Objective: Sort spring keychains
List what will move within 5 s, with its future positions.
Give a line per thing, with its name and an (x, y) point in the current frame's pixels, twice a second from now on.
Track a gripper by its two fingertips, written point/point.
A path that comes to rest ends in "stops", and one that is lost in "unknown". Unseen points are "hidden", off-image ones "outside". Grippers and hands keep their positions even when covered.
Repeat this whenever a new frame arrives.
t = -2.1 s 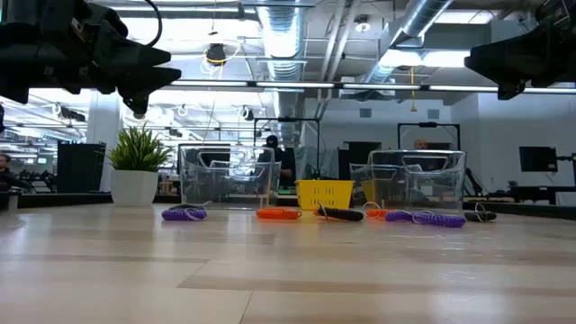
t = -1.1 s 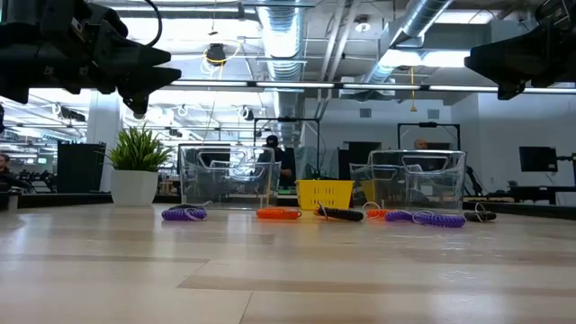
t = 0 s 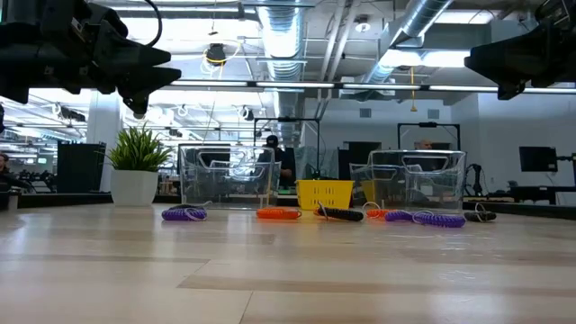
robot's left gripper: (180, 74)/(170, 59) (180, 74)/(170, 59) (179, 68)/(168, 53) (146, 72)/(120, 50) (141, 118)/(113, 101) (200, 82)/(180, 65) (225, 98)/(206, 78) (224, 107)/(207, 88) (223, 107)/(206, 87) (222, 107)/(206, 87) (202, 124)/(184, 101)
robot's right gripper: (470, 56)/(464, 63) (470, 59)/(464, 62) (468, 61)/(463, 60) (471, 44)/(464, 56) (467, 36)/(460, 50) (431, 66)/(426, 77) (361, 99)/(359, 104) (362, 129)/(360, 130) (383, 158)/(381, 157) (346, 156)/(346, 157) (332, 155)/(332, 157)

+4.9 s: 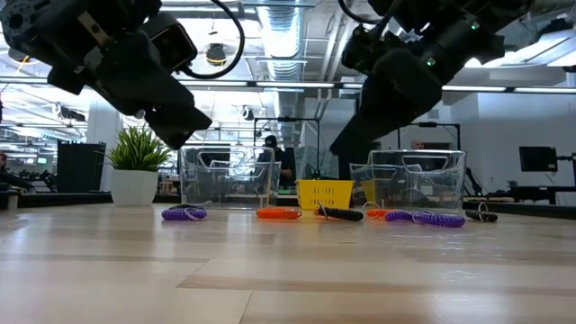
black spring keychain: (340, 214) (340, 214) (340, 214) (340, 214) (339, 214) (335, 214) (331, 213) (328, 213) (330, 213) (332, 209) (332, 201)
robot's left gripper: (206, 123)/(189, 101) (207, 125)/(190, 104) (225, 131)/(213, 121) stops
robot's right gripper: (332, 153)/(332, 154) (329, 180)/(330, 180) (337, 200)/(338, 199) (339, 202)/(340, 200) (347, 210)/(347, 208) (341, 205)/(341, 204) (336, 227)/(337, 224) (332, 233)/(332, 232) (330, 227)/(330, 227) (343, 221)/(342, 221) (336, 206)/(336, 206)

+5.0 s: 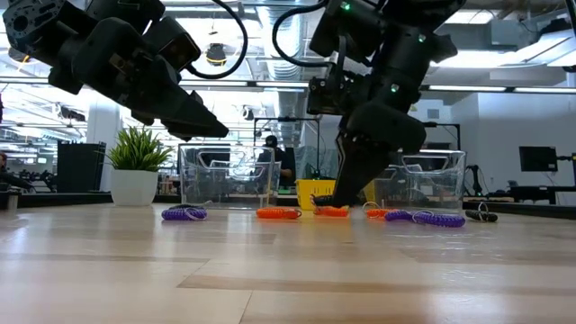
black spring keychain: (332, 201) (321, 156) (313, 134) (315, 137) (312, 136) hidden hidden hidden hidden hidden hidden
robot's right gripper: (336, 206)/(336, 206) (323, 158)/(322, 158) (310, 136)/(310, 135) (308, 136)/(310, 136) (307, 135)/(309, 135) (305, 134)/(309, 134) (305, 134)/(311, 134) (307, 136)/(313, 137) (372, 139)/(372, 139) (410, 107)/(407, 110) (497, 134)/(498, 138)

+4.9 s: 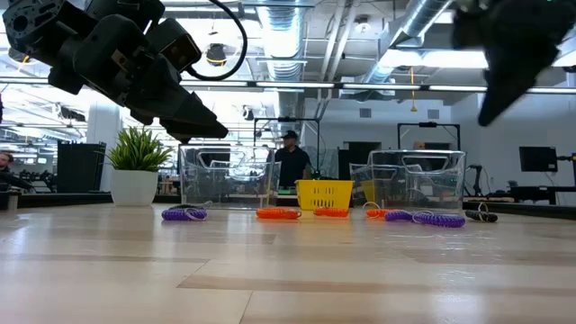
black spring keychain: (481, 216) (481, 216) (481, 216) (481, 216) (481, 216) (481, 216) (481, 216) (481, 216) (480, 216) (473, 209) (450, 177)
robot's right gripper: (484, 123)/(484, 127) (509, 150)/(510, 155) (494, 146)/(490, 148) (476, 152)/(472, 152) (488, 177)/(483, 175) (483, 179)/(478, 178) (487, 202)/(482, 198) (491, 226)/(484, 219) (484, 220)/(478, 215) (482, 218)/(482, 217) (436, 168)/(436, 168)

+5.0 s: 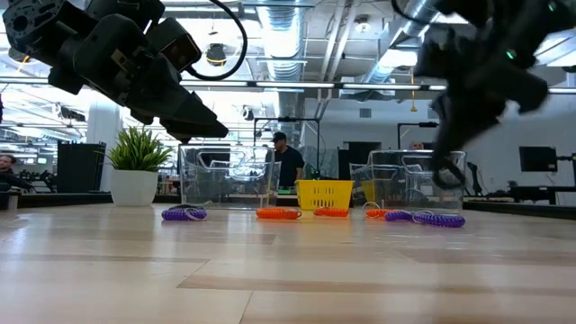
black spring keychain: (448, 175) (383, 117) (334, 100) (319, 132) (317, 149) (310, 164) (296, 193) (289, 208) stops
robot's right gripper: (430, 162)/(430, 162) (367, 89)/(367, 89) (323, 71)/(323, 71) (310, 126)/(310, 126) (308, 129)/(308, 129) (310, 130)/(313, 131) (307, 129)/(310, 130) (302, 145)/(303, 145) (304, 143)/(305, 143) (289, 192)/(290, 190) (291, 195)/(292, 193)

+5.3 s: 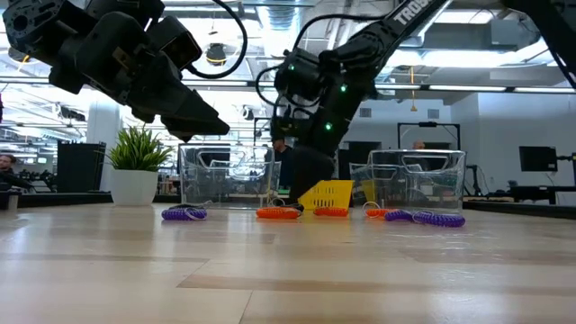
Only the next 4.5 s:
black spring keychain: (289, 208) (289, 208) (289, 208) (289, 208) (291, 208) (293, 207) (295, 204) (298, 199) (301, 194) (304, 159)
robot's right gripper: (291, 201)/(292, 199) (291, 207)/(292, 203) (291, 209)/(294, 200) (292, 210)/(295, 204) (299, 212)/(301, 208) (301, 212)/(303, 209) (301, 211)/(302, 211) (305, 206)/(305, 206) (310, 190)/(310, 190) (311, 147)/(312, 147)

